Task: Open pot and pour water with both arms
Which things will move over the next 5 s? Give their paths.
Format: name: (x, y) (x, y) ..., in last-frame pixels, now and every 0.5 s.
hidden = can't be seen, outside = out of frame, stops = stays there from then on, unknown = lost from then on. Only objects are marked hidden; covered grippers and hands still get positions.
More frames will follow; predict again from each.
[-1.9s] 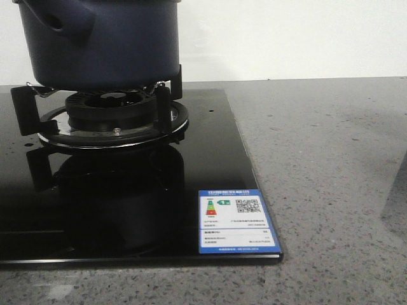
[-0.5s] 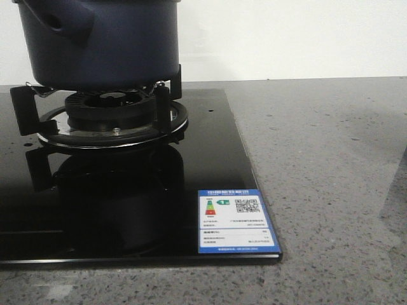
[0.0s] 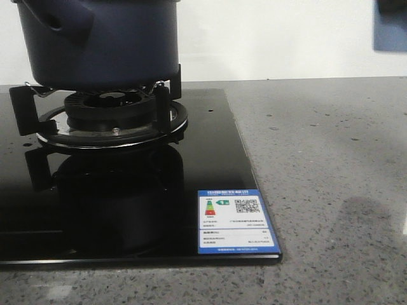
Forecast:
light blue ribbed cup: (393, 23) (310, 11) (243, 6) (220, 8) (223, 4) hidden hidden hidden hidden hidden hidden

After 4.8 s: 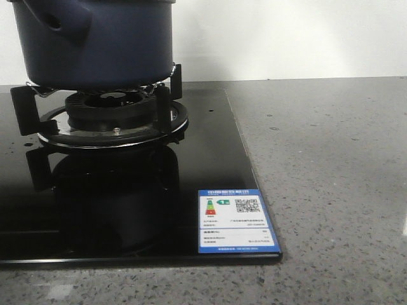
light blue ribbed cup: hidden hidden hidden (377, 68) (377, 72) (378, 76) stops

